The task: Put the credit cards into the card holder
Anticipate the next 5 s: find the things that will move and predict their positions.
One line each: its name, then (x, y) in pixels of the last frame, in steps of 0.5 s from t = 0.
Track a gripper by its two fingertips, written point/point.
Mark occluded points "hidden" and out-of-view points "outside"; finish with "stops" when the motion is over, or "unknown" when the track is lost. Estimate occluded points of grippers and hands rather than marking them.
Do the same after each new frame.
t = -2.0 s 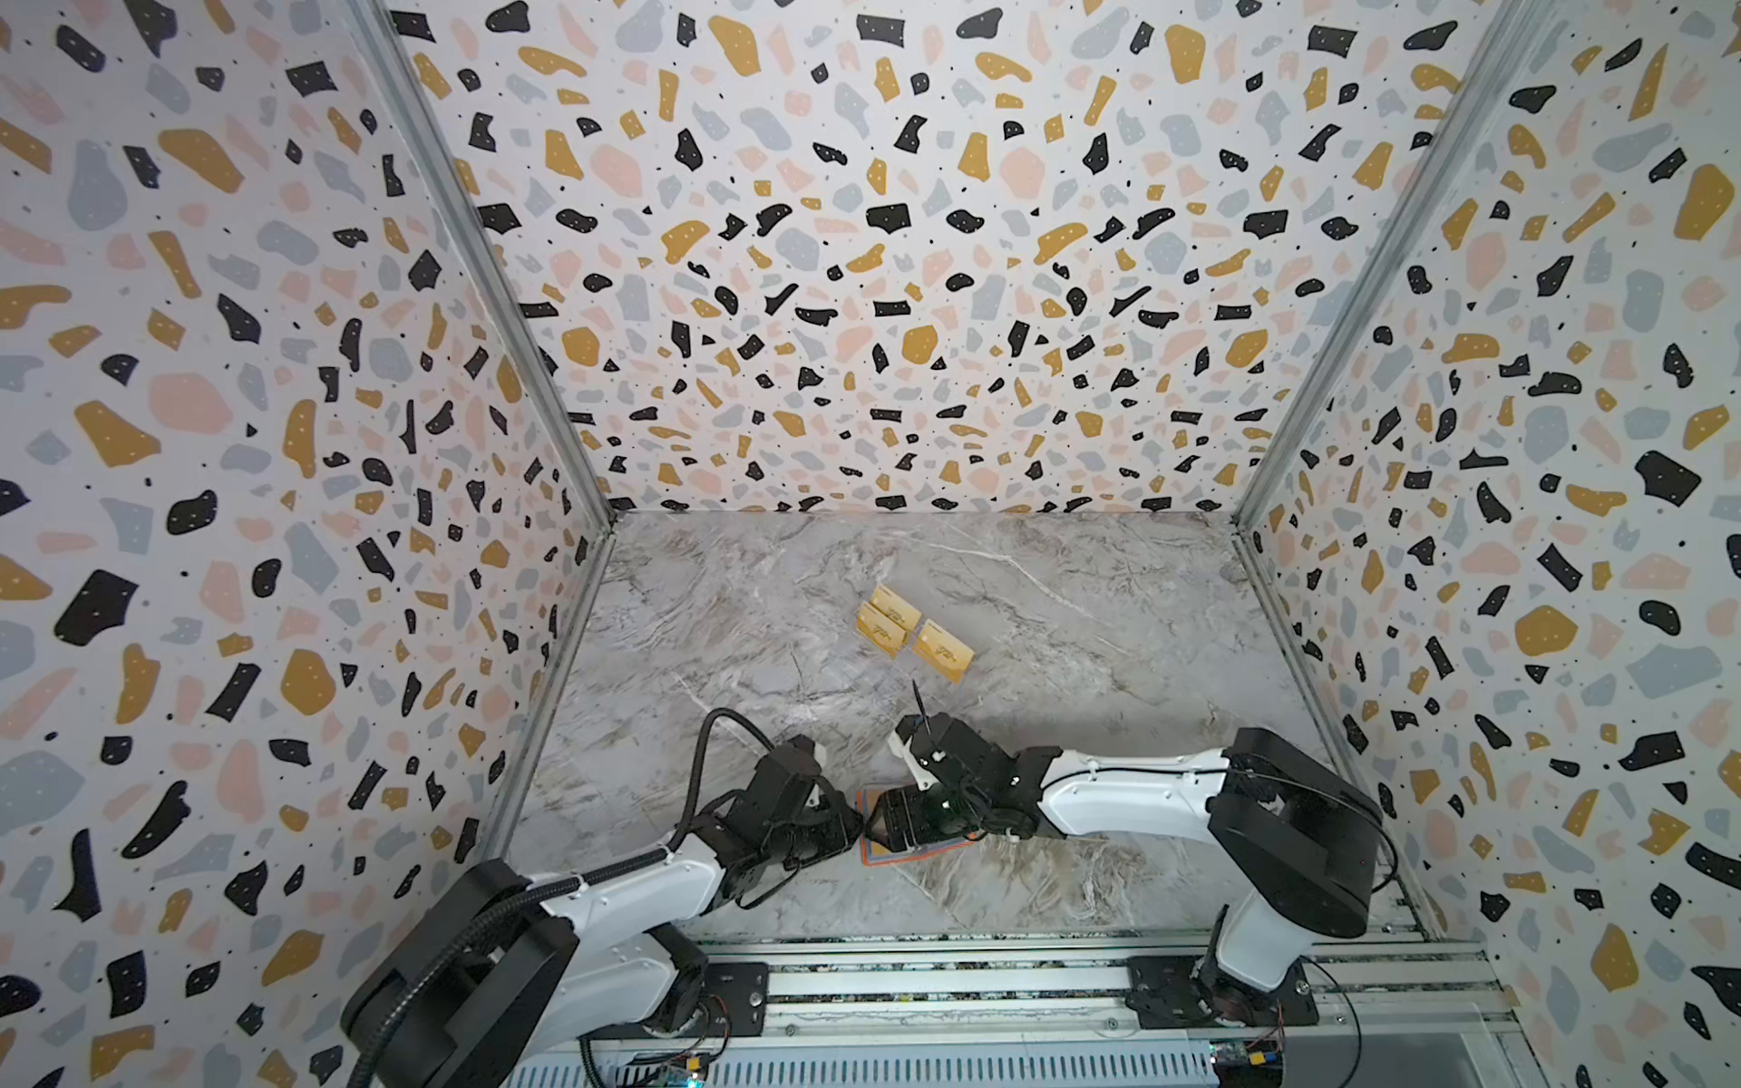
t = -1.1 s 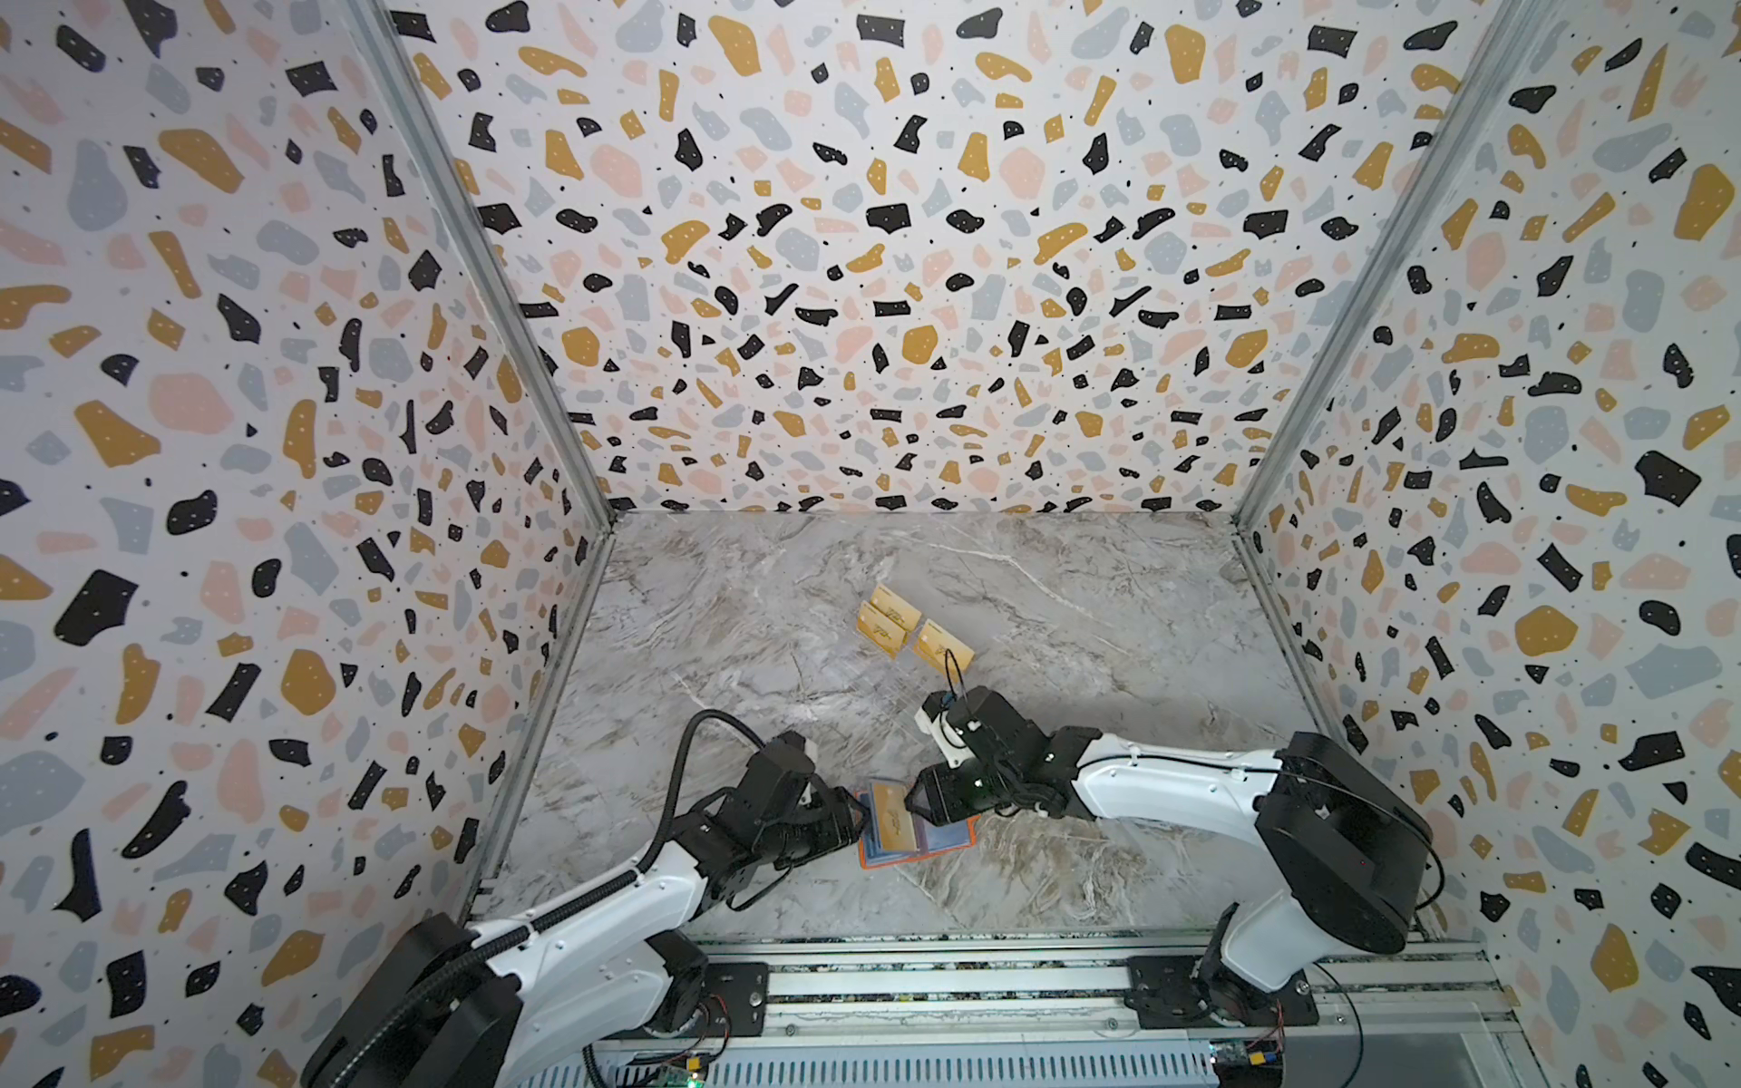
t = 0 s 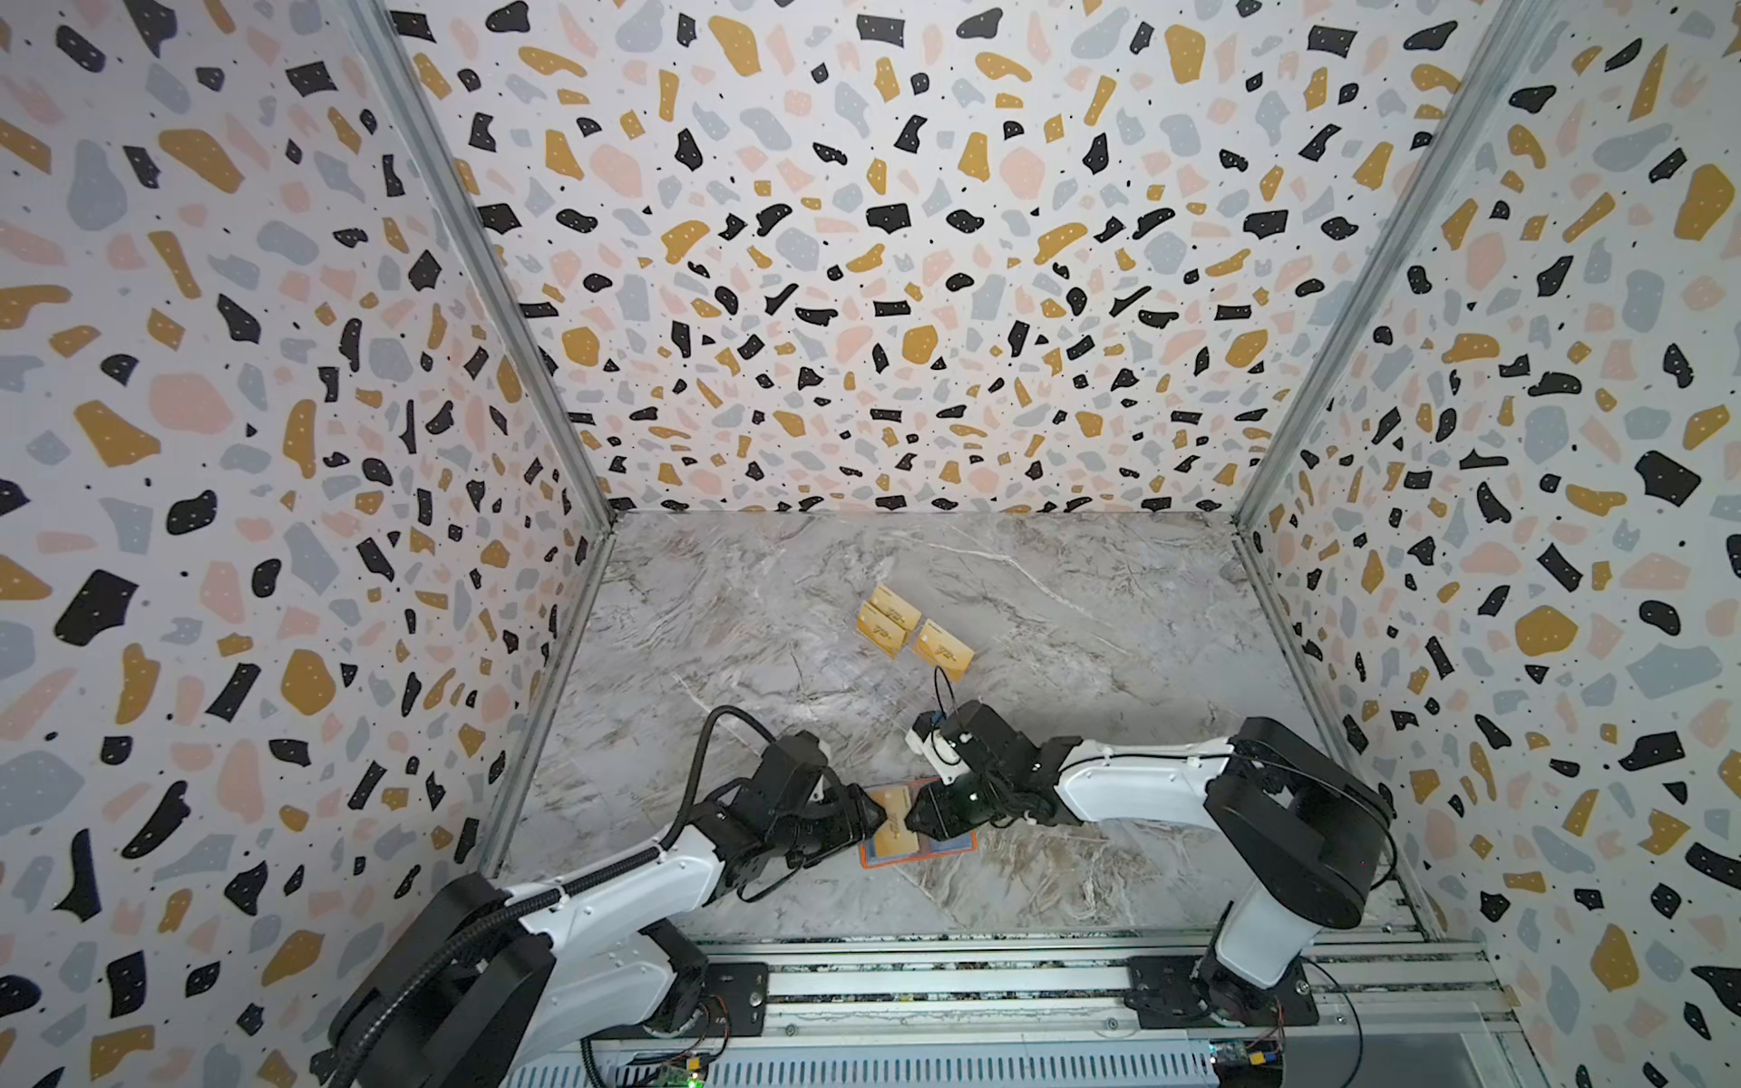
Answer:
robot's left gripper: (850, 832)/(884, 815) (870, 828)/(901, 810) (852, 835)/(887, 819) (873, 829)/(903, 812) (899, 828)/(924, 809) (919, 814)/(942, 798) (909, 797)/(937, 784) (896, 789)/(926, 783) (902, 795)/(937, 792) (925, 801)/(962, 800) (935, 819)/(970, 815)
robot's right gripper: (907, 825)/(919, 820) (912, 822)/(920, 820) (913, 821)/(920, 819) (914, 821)/(920, 819) (915, 820)/(921, 819) (917, 818)/(922, 817) (920, 819)/(924, 818) (924, 834)/(928, 832) (917, 838)/(921, 836) (953, 818)/(961, 815) (971, 826)/(995, 823)

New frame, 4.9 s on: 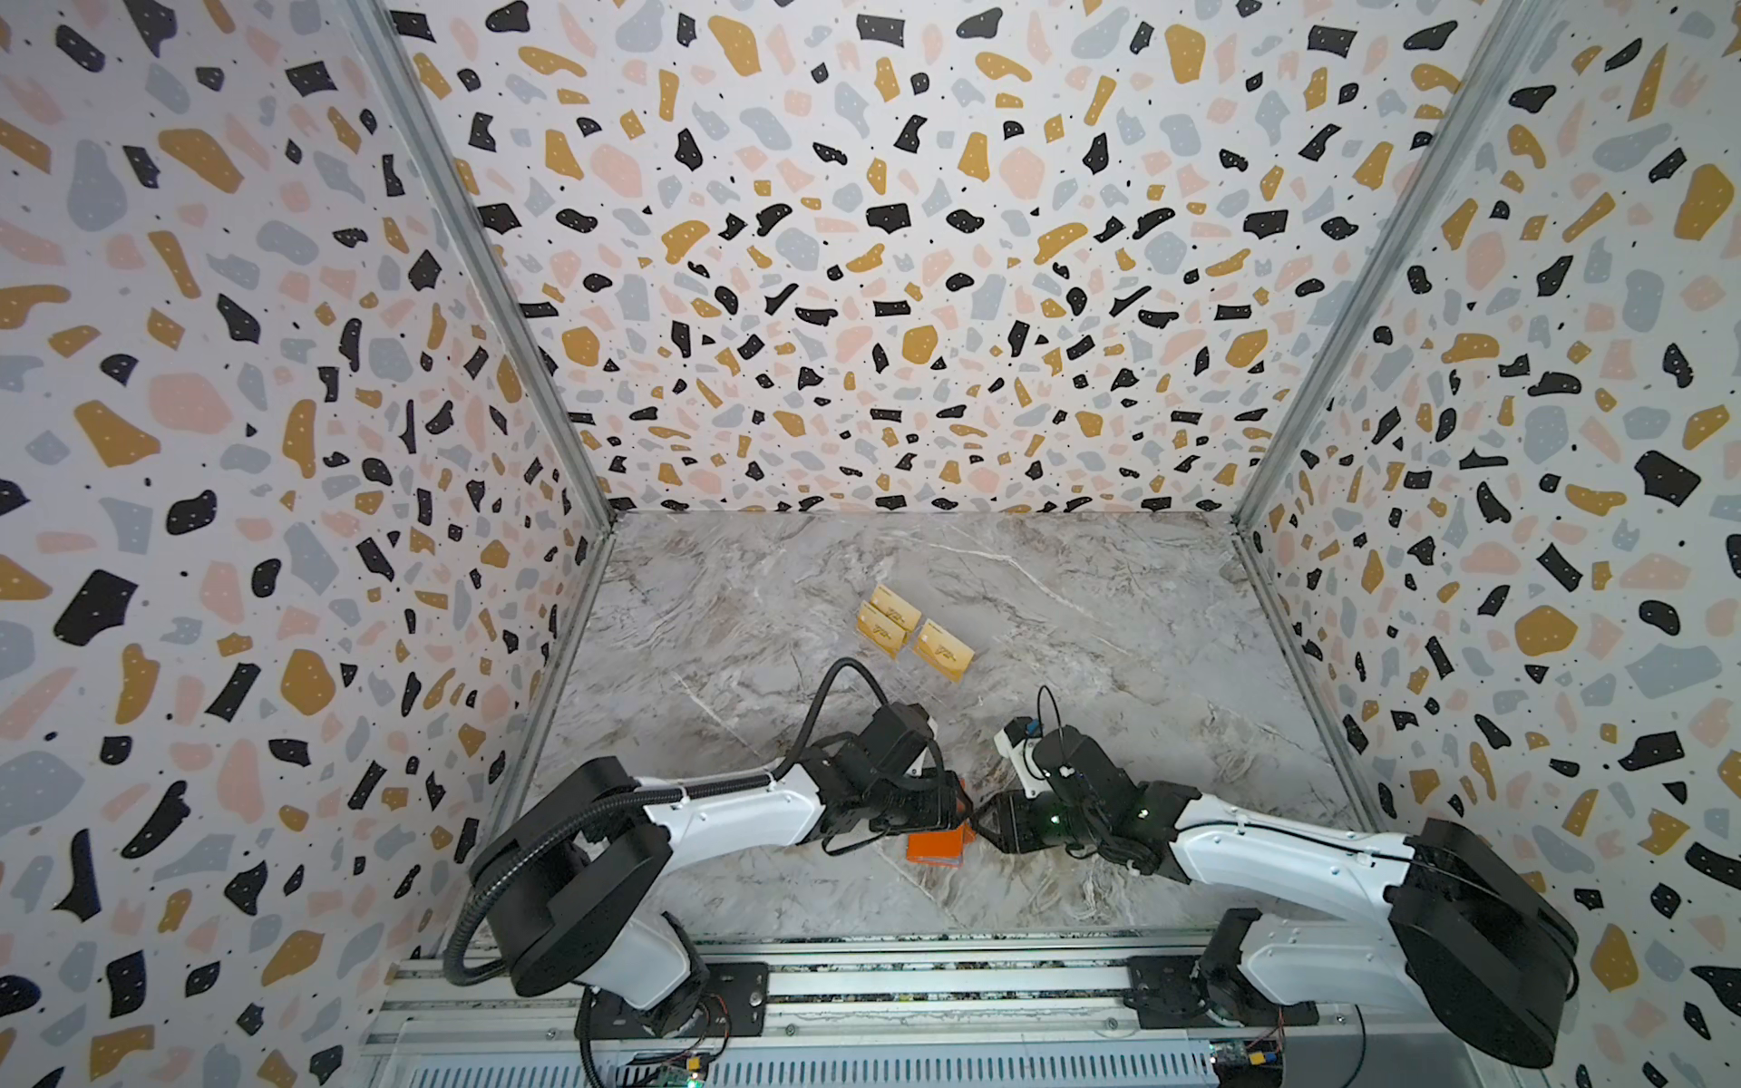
orange card holder: (936, 821) (936, 821) (936, 821) (933, 819) (935, 819) (936, 819) (935, 817) (911, 804) (906, 800) (909, 802) (925, 813)
robot's left gripper: (936, 813)/(972, 810) (933, 818)/(961, 812) (922, 816)/(951, 812) (924, 815)/(949, 813) (923, 815)/(948, 813) (924, 815)/(949, 816) (921, 813)/(949, 816) (895, 796)/(936, 802) (867, 774)/(904, 773) (872, 793)/(912, 796) (900, 809)/(929, 812)
robot's right gripper: (972, 824)/(992, 820) (968, 827)/(994, 825) (973, 830)/(993, 827) (960, 840)/(986, 834) (969, 824)/(993, 819) (985, 814)/(996, 813) (979, 822)/(985, 822) (980, 821)/(980, 821) (956, 808)/(973, 808) (930, 810)/(955, 808) (941, 810)/(963, 809)

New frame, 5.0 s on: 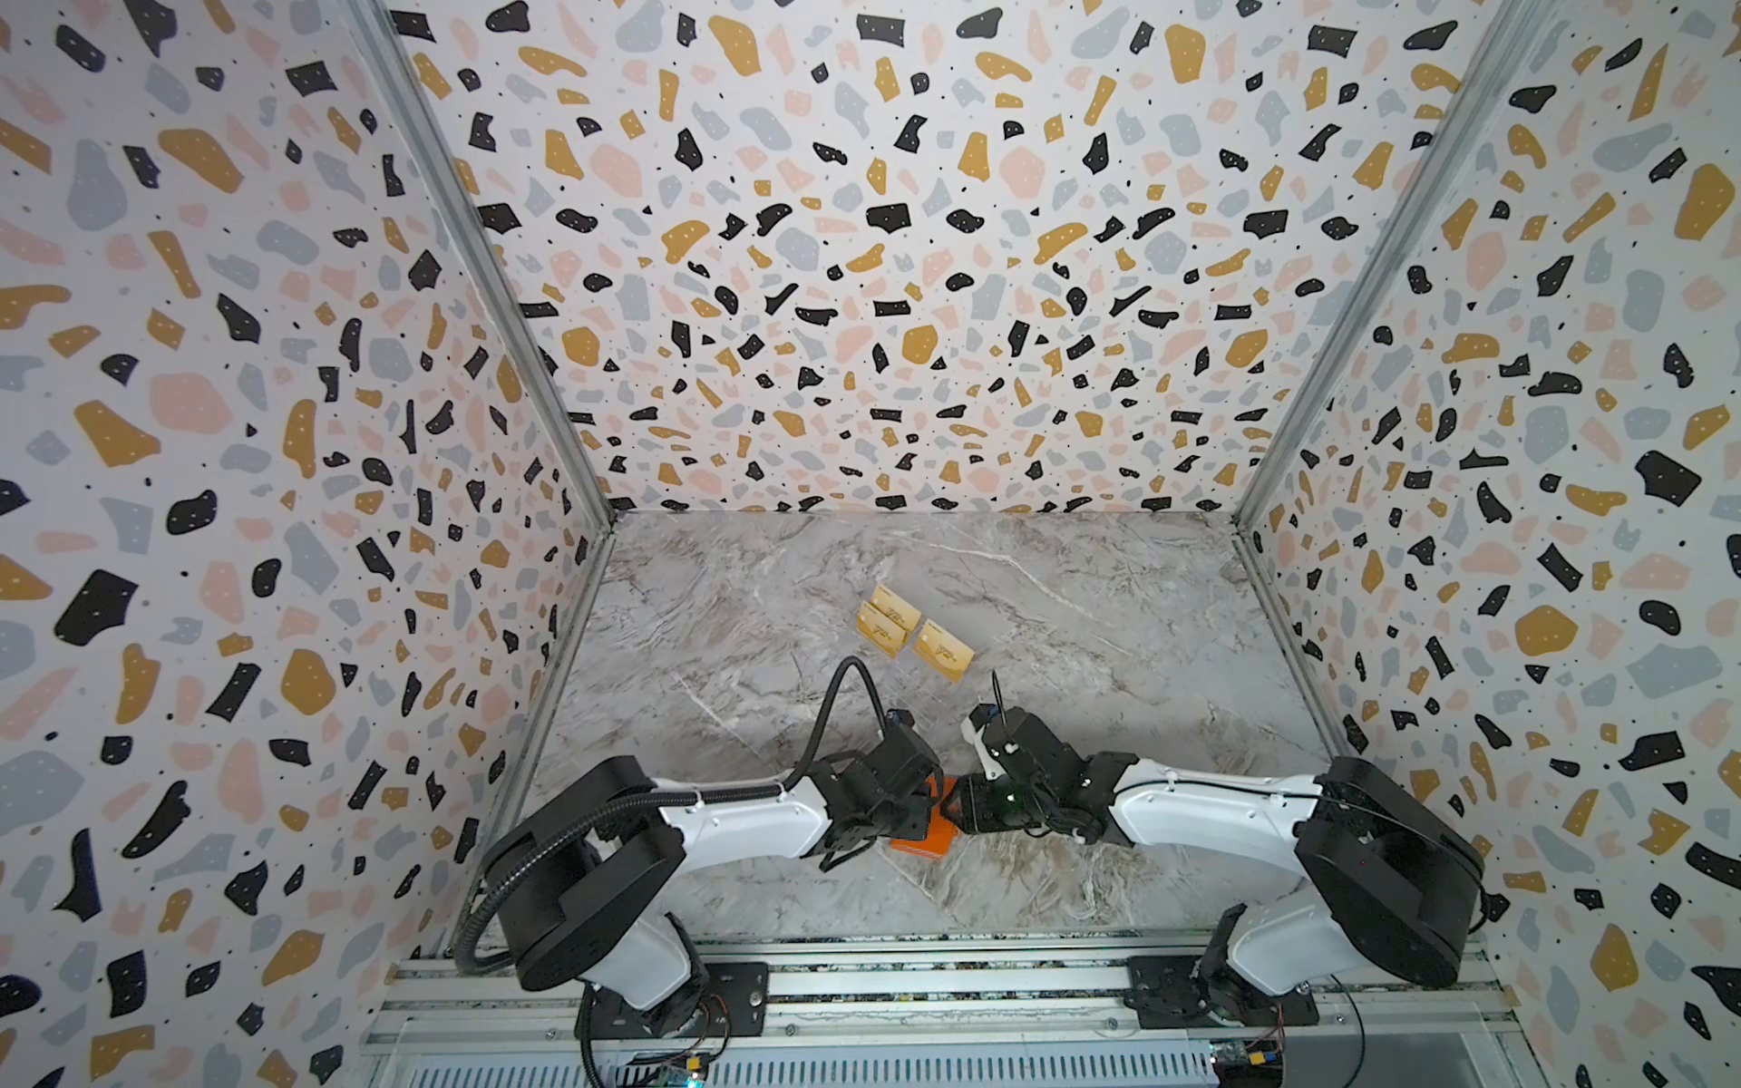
orange card holder: (925, 813) (963, 827) (982, 830) stops
robot's left gripper: (900, 809)/(929, 812) (928, 834)/(951, 830) (948, 837)/(971, 833) (946, 837)/(974, 835) (934, 824)/(974, 822) (943, 822)/(979, 822) stops
robot's right gripper: (941, 810)/(963, 809) (953, 809)/(974, 806) (970, 805)/(994, 801) (994, 836)/(1017, 832) (999, 843)/(1010, 840) (987, 809)/(1002, 806) (1001, 822)/(1023, 819) (1007, 826)/(1020, 824) (1015, 822)/(1015, 822) stops

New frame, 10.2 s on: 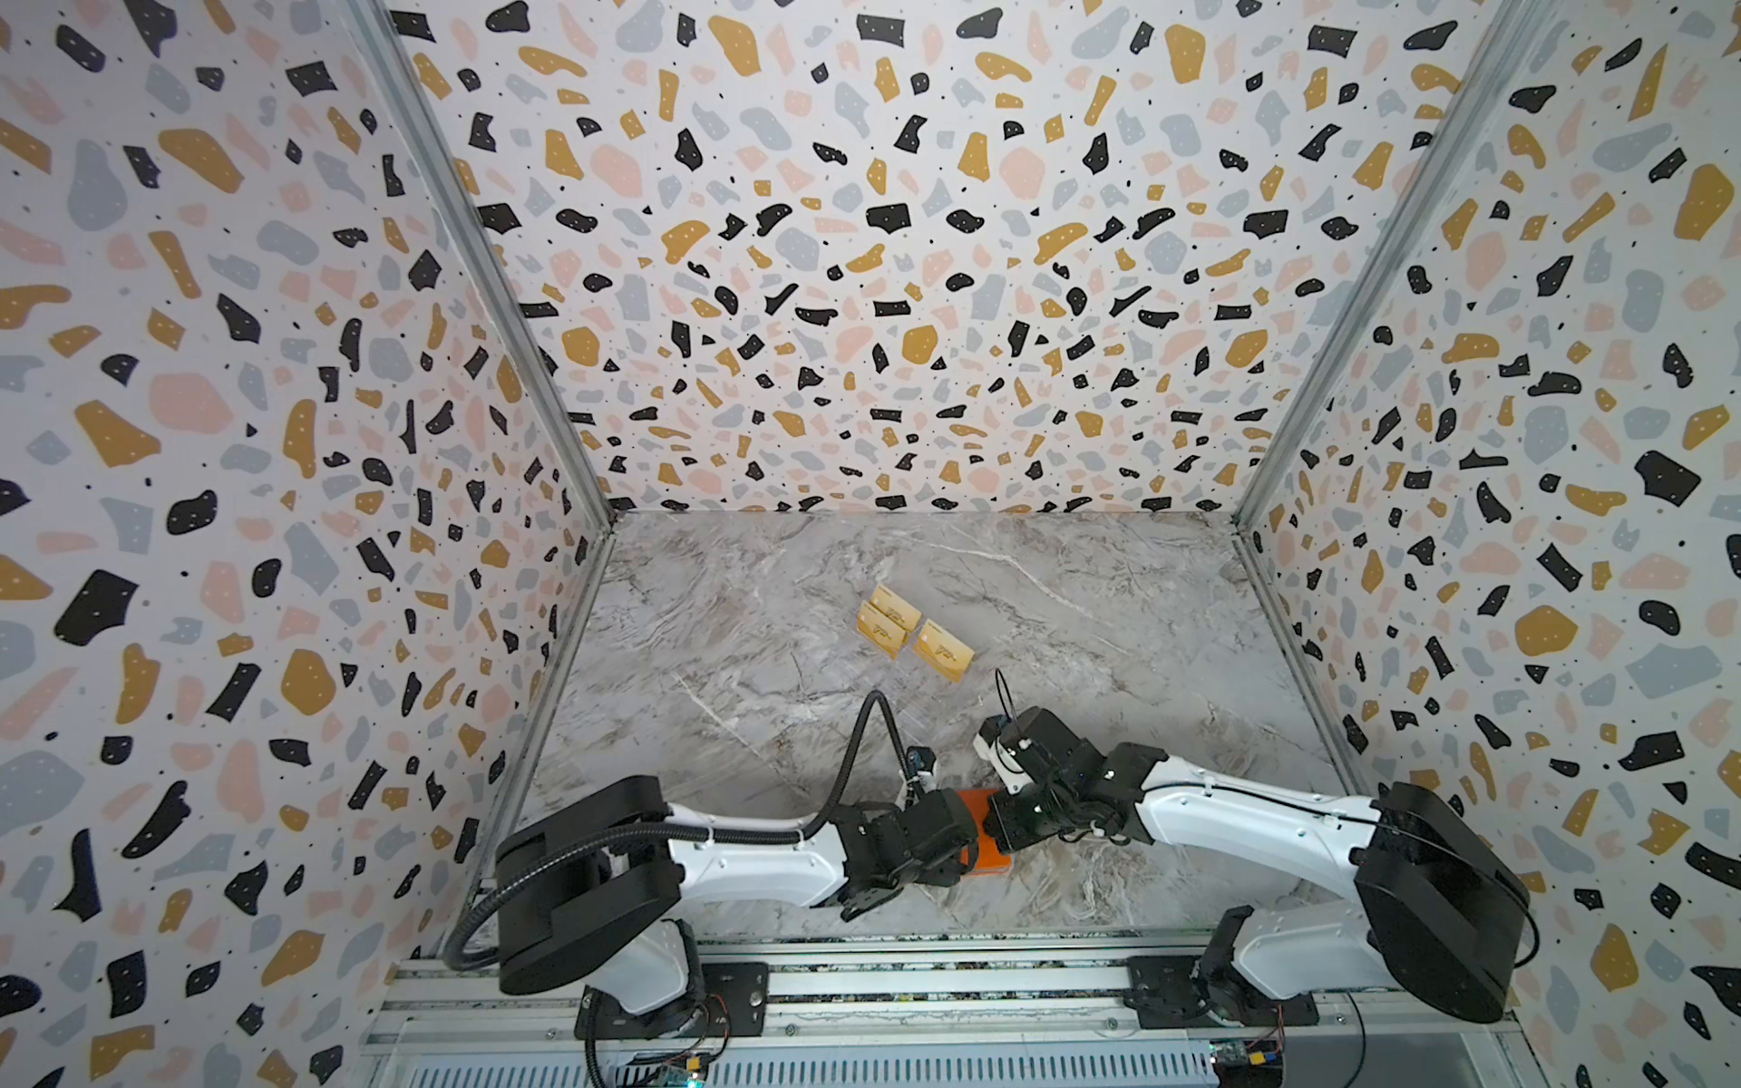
robot's left gripper: (919, 838)/(959, 842) (935, 812)/(958, 818) (954, 822)/(973, 834) (966, 826)/(986, 840) stops
robot's right gripper: (986, 828)/(986, 828) (991, 799)/(1015, 794) (995, 817)/(1018, 812) (1009, 823)/(1021, 821) (1018, 824)/(1022, 824) (1016, 819)/(1020, 819) stops

